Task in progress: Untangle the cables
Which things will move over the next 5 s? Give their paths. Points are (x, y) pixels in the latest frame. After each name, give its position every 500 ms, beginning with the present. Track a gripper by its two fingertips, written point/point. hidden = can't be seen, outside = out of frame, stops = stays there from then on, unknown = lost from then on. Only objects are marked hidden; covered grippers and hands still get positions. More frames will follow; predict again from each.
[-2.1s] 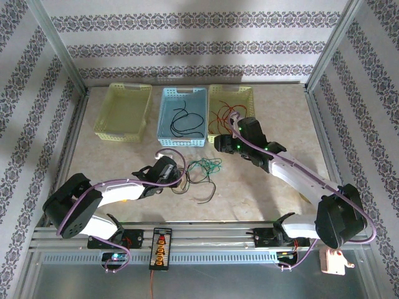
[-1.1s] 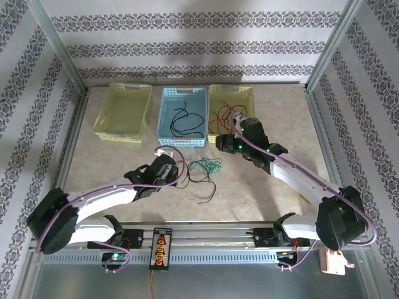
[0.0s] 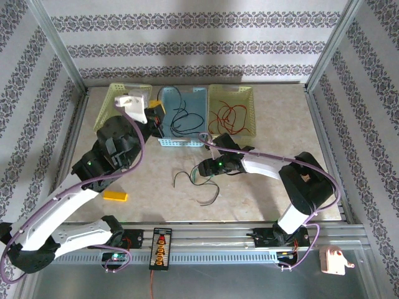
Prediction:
black cable: (171, 109) (178, 107) (187, 126) stops
black cable: (198, 186) (198, 186) (198, 186) (198, 186) (200, 185) (202, 184) (203, 184) (204, 183) (205, 183) (203, 174) (200, 150)
green cable: (209, 168) (211, 169) (211, 169) (211, 169) (212, 168) (213, 166) (214, 165) (215, 166) (216, 166) (216, 165) (216, 162)
green cable: (205, 168) (206, 170) (206, 170) (206, 170) (207, 168) (208, 166) (209, 165) (210, 166) (211, 166) (212, 164) (213, 160)
green cable: (203, 173) (205, 173) (205, 173) (205, 173) (207, 171) (208, 169) (209, 168) (211, 169) (212, 169) (213, 167) (214, 163)
robot's left gripper: (160, 103)/(160, 103) (163, 80)/(163, 80) (169, 104)/(184, 103) (180, 153)/(194, 157) (183, 173)/(196, 179) (183, 169)/(195, 174) (184, 169)/(195, 172) (177, 166)/(187, 169) (182, 169)/(186, 170) (181, 166)/(181, 166) (182, 131)/(182, 131)
robot's right gripper: (201, 171)/(211, 169) (204, 157)/(214, 154) (210, 156)/(221, 153) (209, 162)/(220, 159) (209, 168)/(220, 166) (213, 170)/(224, 169) (218, 168)/(229, 167) (220, 168)/(231, 167) stops

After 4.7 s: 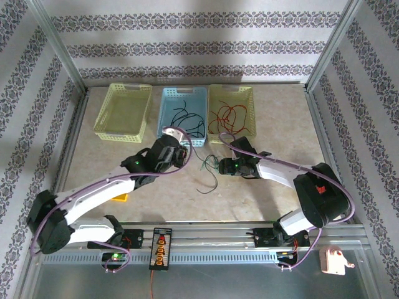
black cable: (202, 168) (199, 138) (198, 134) (197, 130) (191, 129) (184, 127) (177, 126) (136, 104) (102, 76) (133, 56) (159, 84)
green cable: (216, 164) (217, 161) (215, 161) (213, 162) (217, 161) (222, 161) (227, 160) (233, 161) (239, 162) stops
green cable: (212, 163) (214, 158) (213, 159) (212, 160) (215, 159) (220, 159) (225, 158) (232, 159) (237, 161) stops
green cable: (213, 165) (214, 161) (214, 162) (213, 164) (216, 163) (220, 163) (225, 162) (231, 163) (236, 164) stops
robot's left gripper: (183, 148)/(183, 148) (178, 117)/(178, 117) (165, 100)/(165, 100) (185, 107)/(185, 107) (189, 117)/(189, 117) (185, 114)/(185, 114) (130, 104)/(130, 104) (108, 92)/(108, 92) (83, 56)/(83, 56) (129, 13)/(129, 13) (143, 10)/(143, 10)
robot's right gripper: (222, 168)/(233, 169) (223, 167)/(234, 168) (224, 167)/(235, 169) (210, 165)/(220, 163) (212, 164)/(221, 162) (215, 166)/(215, 166) (229, 162)/(229, 162) (239, 164)/(239, 164) (243, 166)/(243, 166) (239, 165)/(239, 165) (238, 165)/(238, 165)

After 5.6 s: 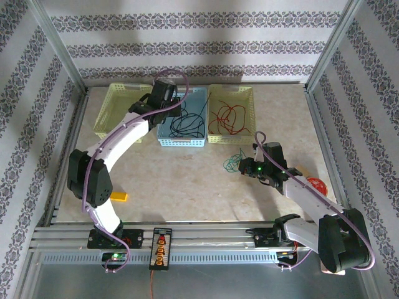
robot's left gripper: (173, 105)/(173, 105) (182, 103)/(182, 103) (174, 96)/(192, 95) (195, 96)/(208, 96) (201, 103)/(208, 103) (202, 101)/(208, 102) (206, 100)/(206, 100) (206, 101)/(206, 101) (205, 101)/(205, 101) (200, 98)/(203, 98) (199, 100)/(207, 99)

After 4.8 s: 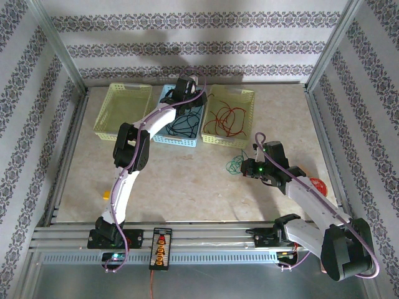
green cable: (236, 164) (236, 164) (236, 164) (236, 164) (236, 164) (236, 164) (236, 164) (228, 164) (216, 162) (220, 160) (228, 164)
green cable: (236, 163) (236, 163) (236, 163) (236, 163) (236, 163) (236, 163) (236, 163) (227, 163) (213, 160) (207, 157) (197, 161)
green cable: (235, 167) (235, 167) (235, 167) (235, 167) (235, 167) (235, 167) (235, 167) (227, 167) (212, 166) (209, 164) (199, 168)
robot's left gripper: (200, 98)/(203, 97) (198, 102)/(205, 101) (202, 96)/(204, 96) (199, 99)/(204, 99) (201, 100)/(202, 100) (193, 105)/(193, 105) (180, 113)/(189, 111) (188, 112)/(202, 111) (206, 160)/(215, 163) (206, 156)/(206, 156) (191, 161)/(191, 161)
robot's right gripper: (241, 167)/(241, 167) (241, 167)/(241, 167) (241, 167)/(241, 167) (241, 168)/(241, 168) (241, 168)/(241, 168) (242, 167)/(242, 167) (242, 167)/(242, 167) (234, 168)/(234, 168) (217, 165)/(217, 165) (226, 160)/(226, 160) (243, 167)/(243, 167)

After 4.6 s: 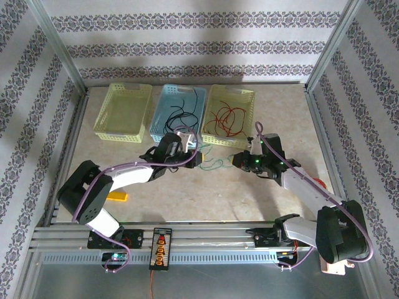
yellow-green plastic basket: (123, 112) (123, 112) (123, 112) (123, 112) (123, 112) (123, 112) (123, 112) (123, 112) (131, 111) (147, 114) (156, 118)
blue plastic basket: (179, 115) (179, 115) (179, 115) (179, 115) (179, 115) (179, 115) (179, 115) (179, 115) (180, 115) (193, 117) (204, 119)
yellow-green plastic basket: (229, 116) (229, 116) (229, 116) (229, 116) (229, 116) (229, 116) (229, 116) (229, 116) (229, 116) (241, 116) (252, 116)
red cable: (226, 120) (226, 120) (226, 120) (226, 120) (226, 120) (226, 120) (226, 120) (226, 120) (226, 120) (238, 120) (248, 120)
black cable: (181, 120) (181, 120) (181, 120) (181, 120) (181, 120) (181, 120) (181, 120) (181, 120) (183, 120) (195, 122) (205, 124)
black cable: (182, 126) (182, 126) (182, 126) (182, 126) (182, 126) (182, 126) (182, 126) (182, 126) (183, 126) (196, 128) (207, 129)
black cable: (183, 116) (183, 116) (183, 116) (183, 116) (183, 116) (183, 116) (183, 116) (183, 116) (184, 116) (197, 119) (207, 121)
green cable: (221, 160) (229, 165) (220, 162) (214, 159) (216, 155) (211, 145) (159, 116) (133, 118) (139, 121) (158, 124) (170, 126)
green cable: (206, 156) (195, 162) (195, 165) (194, 166) (194, 166) (192, 165) stops
green cable: (209, 163) (197, 169) (198, 171) stops
robot's left gripper: (202, 156)/(203, 156) (189, 162)/(194, 162) (199, 161)/(208, 163) (212, 162)/(213, 163) (212, 154)/(212, 154) (199, 145)/(199, 145) (154, 119)/(154, 119) (127, 123)/(128, 121) (142, 115)/(146, 111) (159, 119)/(164, 115) (166, 125)/(175, 117)
robot's right gripper: (231, 161)/(231, 161) (242, 166)/(242, 166) (225, 163)/(225, 163) (218, 161)/(218, 161) (225, 158)/(225, 158) (236, 154)/(238, 156) (240, 155)/(245, 159) (233, 157)/(240, 160) (234, 158)/(241, 160) stops

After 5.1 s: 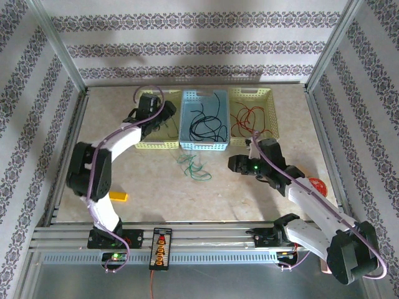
green cable: (190, 164) (190, 164) (191, 165) (193, 166) (200, 168) (202, 164) (199, 153) (194, 140) (189, 126) (177, 125) (165, 124)
green cable: (198, 172) (198, 172) (198, 172) (199, 172) (209, 177) (215, 172) (213, 168) (209, 165) (205, 161) stops
robot's left gripper: (161, 118)/(172, 109) (168, 146)/(183, 145) (172, 162)/(185, 165) (180, 157)/(183, 158) (189, 163)/(189, 163) (189, 159)/(189, 159) (180, 145)/(180, 145) (174, 129)/(175, 129) (164, 123)/(164, 123) (139, 121)/(146, 115) (174, 128)/(186, 126)
robot's right gripper: (228, 162)/(236, 162) (225, 163)/(232, 164) (225, 164)/(233, 164) (225, 164)/(233, 164) (207, 169)/(215, 167) (204, 170)/(208, 169) (216, 171)/(216, 171) (210, 172)/(220, 170) (215, 166)/(225, 163) (217, 167)/(226, 165) (213, 170)/(222, 168)

